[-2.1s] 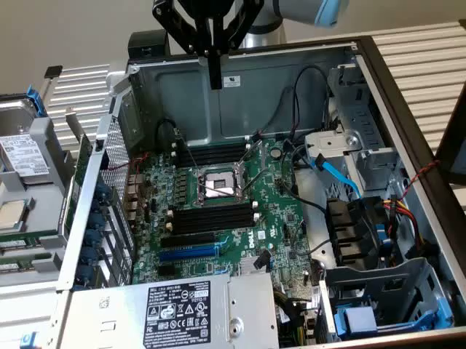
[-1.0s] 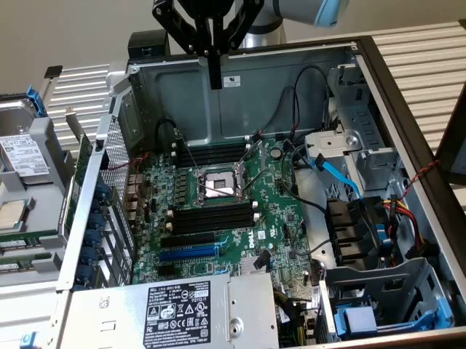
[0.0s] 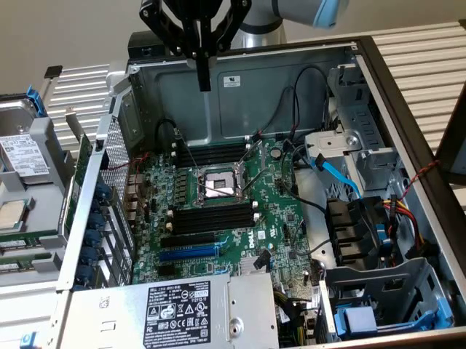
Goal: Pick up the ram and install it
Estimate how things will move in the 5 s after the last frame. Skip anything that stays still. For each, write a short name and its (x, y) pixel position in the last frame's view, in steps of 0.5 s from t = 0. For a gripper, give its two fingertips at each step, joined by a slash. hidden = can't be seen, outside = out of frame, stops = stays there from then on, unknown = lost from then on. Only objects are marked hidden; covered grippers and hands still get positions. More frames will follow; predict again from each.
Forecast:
black two-finger robot gripper: (202, 92)/(208, 91) (191, 93)/(196, 93) (177, 96)/(183, 95) (160, 101)/(165, 100) (142, 105)/(148, 105) (125, 111)/(130, 110) (107, 117)/(113, 116) (90, 120)/(96, 120) (75, 124)/(81, 124) (63, 130)/(69, 129) (49, 135)/(56, 134)

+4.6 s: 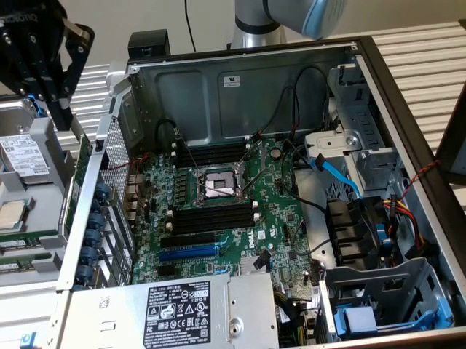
black two-finger robot gripper: (60, 131)/(67, 130) (47, 136)/(54, 135) (32, 141)/(40, 140) (15, 147)/(22, 146) outside outside outside outside outside outside outside

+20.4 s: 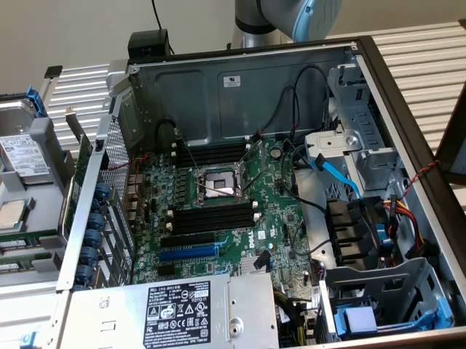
black two-finger robot gripper: outside outside outside (0, 233)/(3, 210) (0, 234)/(4, 211) (0, 237)/(5, 213) (1, 243)/(7, 218) (4, 248)/(10, 223) (7, 253)/(13, 229) (10, 259)/(15, 234) (14, 264)/(18, 239)

